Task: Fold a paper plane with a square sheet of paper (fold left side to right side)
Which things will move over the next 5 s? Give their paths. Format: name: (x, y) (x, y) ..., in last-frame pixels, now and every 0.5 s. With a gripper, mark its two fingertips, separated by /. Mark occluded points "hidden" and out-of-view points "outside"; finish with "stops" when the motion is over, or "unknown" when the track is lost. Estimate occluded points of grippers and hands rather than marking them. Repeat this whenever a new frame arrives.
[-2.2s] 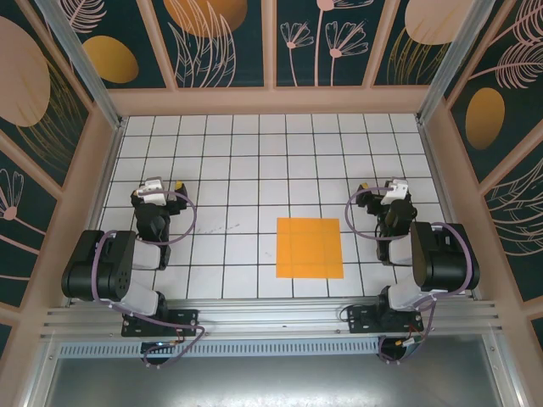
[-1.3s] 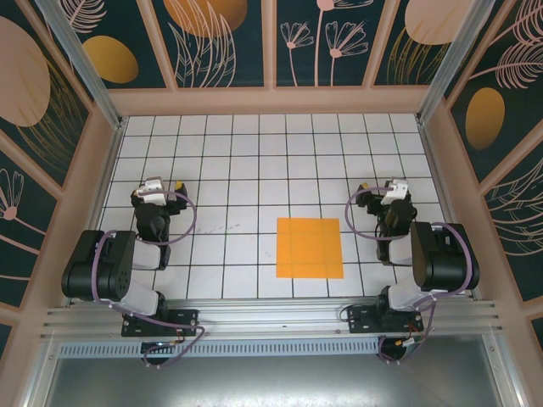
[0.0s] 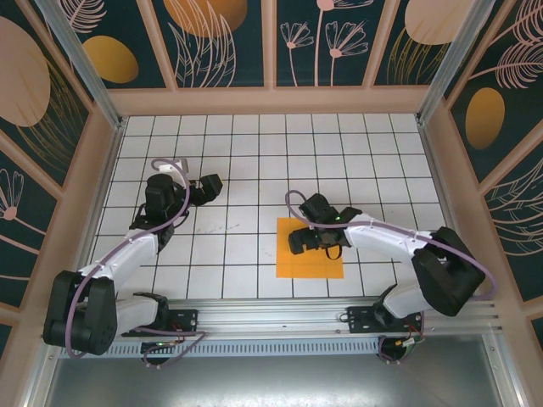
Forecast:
orange square paper sheet: (310, 248) (302, 241) (285, 227) (283, 221) (280, 216) (278, 211) stops
robot's left gripper: (196, 182)/(218, 177) (190, 181)/(214, 176) (182, 180)/(207, 174) (189, 187)/(211, 181) (230, 207)/(240, 202) (249, 220)/(259, 214) (252, 222)/(262, 216) (252, 222)/(261, 217) (251, 221)/(261, 216) (221, 185)/(231, 178) (206, 168)/(220, 164)
robot's right gripper: (296, 245)/(324, 238) (293, 251)/(320, 241) (273, 231)/(298, 221) (264, 209)/(289, 201) (280, 185)/(306, 180) (277, 188)/(302, 183) (278, 191)/(303, 186) (273, 195)/(297, 190) (269, 204)/(287, 200) (274, 205)/(283, 204) (280, 184)/(286, 183)

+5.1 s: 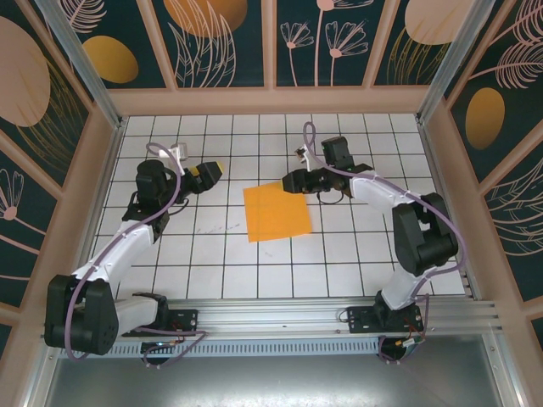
orange square paper sheet: (277, 211) (277, 212) (277, 212) (274, 211) (271, 212) (269, 211) (274, 193) (279, 170) (280, 166) (281, 171) (275, 205)
robot's left gripper: (206, 169)/(220, 165) (230, 201)/(242, 196) (250, 217)/(262, 212) (252, 220)/(264, 214) (252, 219)/(264, 214) (231, 198)/(242, 191) (216, 191)/(227, 184) (231, 163)/(237, 165) (253, 160)/(255, 162) (255, 168)/(255, 168) (251, 204)/(251, 204)
robot's right gripper: (280, 186)/(287, 186) (282, 187)/(304, 186) (281, 193)/(305, 190) (273, 199)/(295, 196) (268, 209)/(284, 207) (270, 214)/(275, 214) (270, 196)/(273, 196) (284, 170)/(285, 170) (284, 170)/(285, 169) (292, 168)/(303, 168) (312, 184)/(324, 186)

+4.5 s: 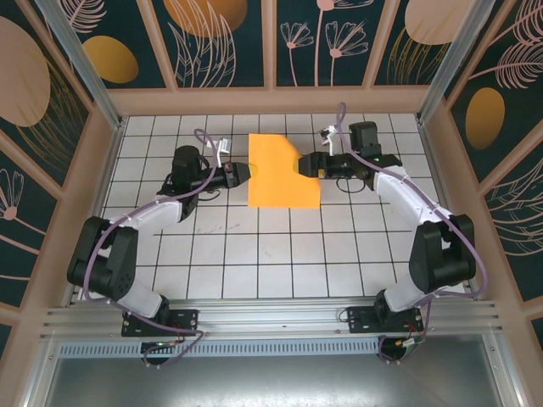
orange square paper sheet: (281, 171) (275, 208) (276, 208) (278, 207) (284, 206) stops
robot's left gripper: (255, 169)/(255, 169) (251, 205)/(251, 205) (249, 206)/(249, 206) (256, 196)/(262, 193) (272, 195)/(277, 192) (273, 193)/(275, 192) (270, 193)/(272, 192) (256, 196)/(268, 193) (269, 202)/(280, 199) stops
robot's right gripper: (294, 167)/(306, 168) (311, 185)/(322, 187) (295, 202)/(296, 202) (296, 205)/(298, 205) (291, 195)/(301, 198) (275, 190)/(284, 194) (279, 195)/(279, 195) (296, 201)/(296, 201) (299, 202)/(299, 202) (297, 200)/(303, 202) (312, 185)/(328, 190)

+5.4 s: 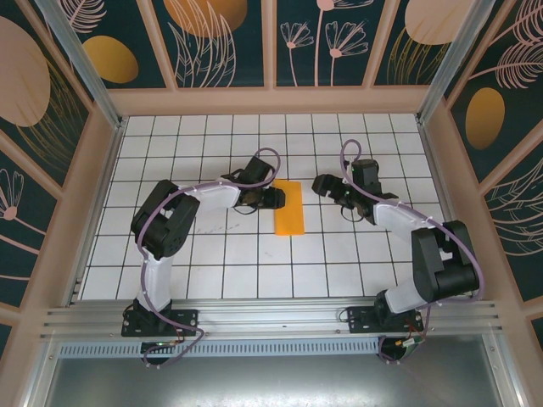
robot's left gripper: (270, 203)/(281, 203) (270, 203)/(282, 203) (270, 203)/(282, 203) (270, 203)/(283, 203) (270, 203)/(283, 204) (270, 203)/(283, 204) (270, 203)/(283, 204) (270, 203)/(283, 204) (270, 203)/(283, 204) (268, 199)/(283, 200) (282, 197)/(289, 197)
robot's right gripper: (315, 184)/(333, 192) (316, 182)/(334, 190) (316, 182)/(334, 190) (315, 182)/(333, 190) (315, 182)/(333, 190) (315, 182)/(332, 190) (313, 184)/(330, 192) (301, 202)/(303, 203) (299, 208)/(299, 208) stops

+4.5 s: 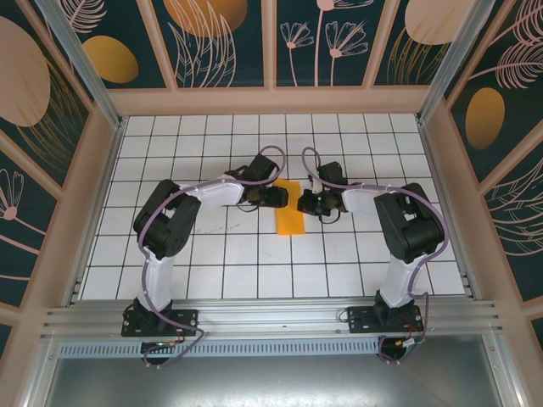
robot's left gripper: (267, 199)/(283, 200) (282, 198)/(289, 197) (281, 210)/(288, 209) (273, 211)/(279, 211) (284, 197)/(289, 197) (284, 206)/(290, 206) (283, 207)/(289, 206) (284, 207)/(290, 207) (284, 207)/(291, 207) (283, 210)/(290, 210) (282, 220)/(288, 220)
robot's right gripper: (299, 208)/(299, 208) (298, 208)/(299, 208) (298, 208)/(299, 208) (298, 208)/(299, 208) (298, 208)/(298, 208) (298, 208)/(298, 208) (296, 205)/(297, 205) (291, 190)/(291, 190) (291, 196)/(292, 196) stops

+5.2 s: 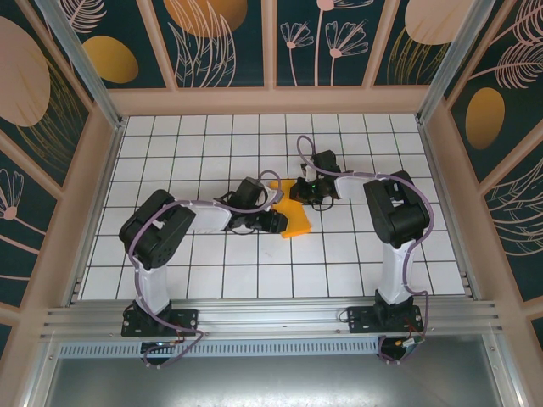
robot's left gripper: (282, 226)/(288, 227) (280, 237)/(285, 238) (279, 218)/(284, 218) (286, 224)/(291, 225) (285, 227)/(290, 228) (281, 240)/(285, 242) (277, 230)/(281, 232) (278, 210)/(283, 210) (279, 214)/(284, 215) stops
robot's right gripper: (291, 197)/(291, 197) (291, 197)/(291, 197) (291, 197)/(291, 197) (291, 197)/(291, 197) (290, 197)/(291, 198) (290, 198)/(291, 198) (290, 198)/(291, 198) (290, 198)/(291, 198) (290, 198)/(290, 198) (295, 183)/(302, 184) (297, 226)/(298, 226)

